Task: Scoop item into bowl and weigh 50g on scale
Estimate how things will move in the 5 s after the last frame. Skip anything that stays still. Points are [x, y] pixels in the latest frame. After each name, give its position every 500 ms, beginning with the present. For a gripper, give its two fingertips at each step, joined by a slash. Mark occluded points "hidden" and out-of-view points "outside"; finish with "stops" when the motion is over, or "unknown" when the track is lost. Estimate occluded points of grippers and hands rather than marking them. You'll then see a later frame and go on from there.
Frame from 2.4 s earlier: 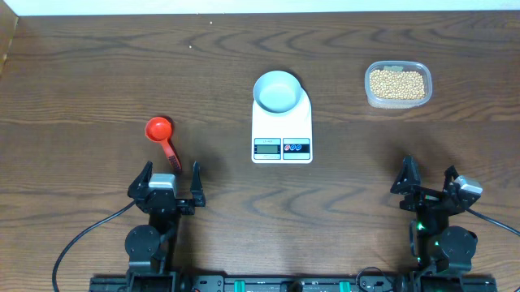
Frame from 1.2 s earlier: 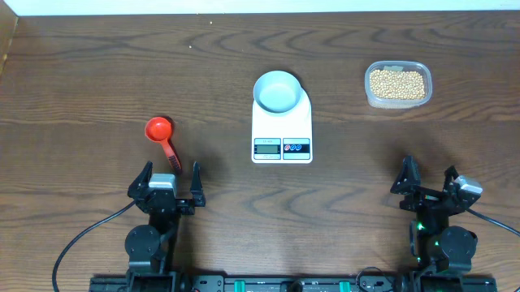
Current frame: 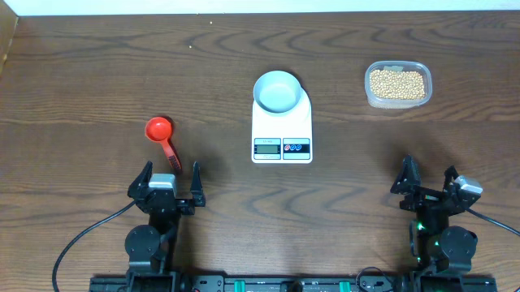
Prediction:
robot's left gripper: [152, 161]/[196, 165] [152, 161]/[196, 165] [152, 161]/[196, 165] [152, 161]/[196, 165] [152, 161]/[196, 165] [152, 161]/[196, 165] [152, 161]/[196, 165] [152, 161]/[196, 165] [152, 161]/[196, 165] [156, 161]/[199, 165] [157, 129]/[200, 135]

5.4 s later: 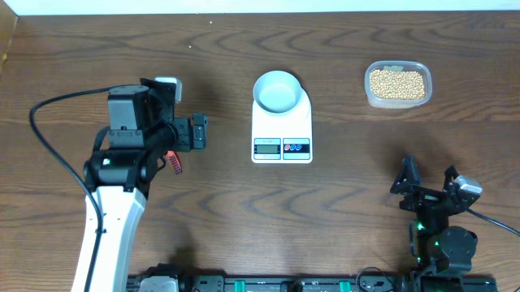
red measuring scoop: [162, 140] [162, 140] [162, 140] [162, 140] [162, 140] [160, 141] [159, 138] [160, 113] [198, 105] [232, 107] [248, 108]
robot's left gripper: [164, 113]/[205, 118] [171, 130]/[210, 131] [152, 124]/[189, 118] [132, 132]/[163, 120] [140, 137]/[155, 131] [143, 131]/[150, 128] [149, 133]/[150, 133] [136, 101]/[137, 100] [194, 102]/[194, 101] [225, 108]/[225, 106] [240, 113]/[240, 111]
robot's right gripper: [408, 158]/[448, 168] [408, 158]/[448, 168] [408, 158]/[448, 168] [408, 158]/[448, 168] [408, 158]/[448, 168] [408, 158]/[448, 168] [408, 158]/[448, 168] [407, 158]/[446, 167] [382, 163]/[418, 160] [358, 142]/[386, 129] [309, 127]/[329, 113]

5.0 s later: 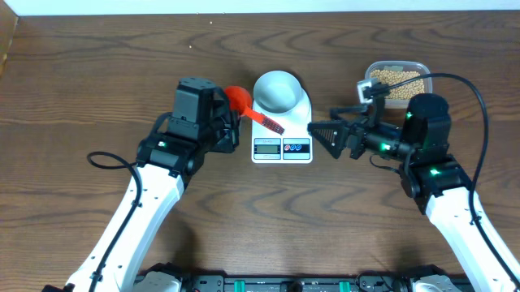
red measuring scoop: [248, 108] [275, 130] [284, 125] [286, 126] [288, 126] [289, 126] [289, 126] [289, 126] [290, 126] [295, 127] [308, 124]
robot's left gripper: [240, 113]/[240, 111] [266, 136]/[266, 135] [276, 131]/[276, 130] [278, 132]/[278, 131] [280, 133]/[280, 132] [281, 134]/[281, 132] [281, 134]/[281, 133] [281, 134]/[281, 132] [281, 144]/[281, 122] [274, 146]/[278, 119] [246, 129]/[266, 112]
robot's right gripper: [309, 127]/[329, 113] [308, 130]/[320, 122] [303, 133]/[315, 129] [295, 136]/[303, 133] [297, 134]/[303, 132] [297, 134]/[303, 133] [299, 134]/[301, 133] [300, 133]/[300, 133] [300, 133]/[300, 133] [305, 134]/[305, 134] [316, 131]/[316, 131]

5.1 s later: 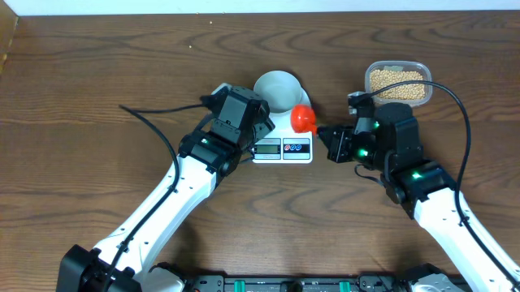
red measuring scoop: [310, 123] [335, 118] [366, 116] [381, 113] [384, 114] [384, 116] stops
robot's left gripper: [244, 126]/[266, 113] [259, 131]/[273, 131] [282, 146]/[283, 147] [294, 148]/[295, 149] [290, 145]/[291, 145] stops
robot's right gripper: [320, 130]/[320, 130] [348, 122]/[348, 122] [378, 124]/[378, 124] [390, 121]/[390, 121] [390, 123]/[390, 123] stops

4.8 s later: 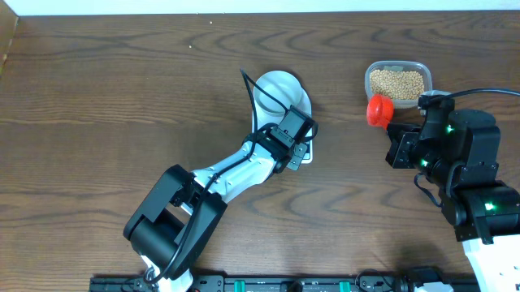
red measuring scoop: [384, 118] [384, 119] [383, 121] [384, 120] [384, 119] [384, 118] [383, 121] [381, 124] [380, 126] stops
robot's left gripper: [288, 145]/[289, 146] [288, 144]/[289, 144] [278, 145]/[279, 146] [284, 118]/[285, 119] [282, 121]/[283, 121] [279, 126]/[281, 126] [280, 131]/[281, 132] [286, 141]/[287, 142] stops
robot's right gripper: [390, 127]/[390, 127] [390, 127]/[390, 127] [390, 129]/[390, 129] [390, 128]/[390, 128] [389, 133]/[389, 133] [390, 126]/[390, 126] [390, 130]/[390, 130] [386, 131]/[386, 131] [385, 132]/[385, 132] stops

